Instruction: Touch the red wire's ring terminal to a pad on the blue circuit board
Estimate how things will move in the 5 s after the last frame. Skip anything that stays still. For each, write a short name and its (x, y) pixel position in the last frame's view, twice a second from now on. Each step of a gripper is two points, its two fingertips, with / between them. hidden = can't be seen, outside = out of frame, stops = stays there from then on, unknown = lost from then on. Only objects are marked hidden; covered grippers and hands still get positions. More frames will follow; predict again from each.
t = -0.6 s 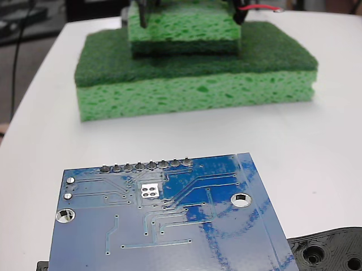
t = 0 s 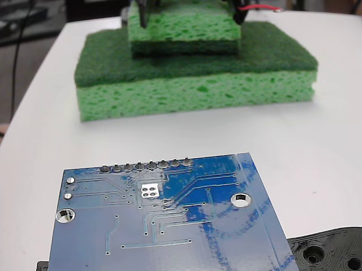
red wire with ring terminal: (261, 7) hidden hidden hidden (141, 129) (145, 136) (150, 143) (150, 147) hidden hidden hidden
black gripper: (238, 23)/(144, 27) outside outside outside (111, 103)/(118, 86) (115, 110)/(122, 91) (119, 116)/(125, 97) (119, 120)/(126, 101) outside outside outside

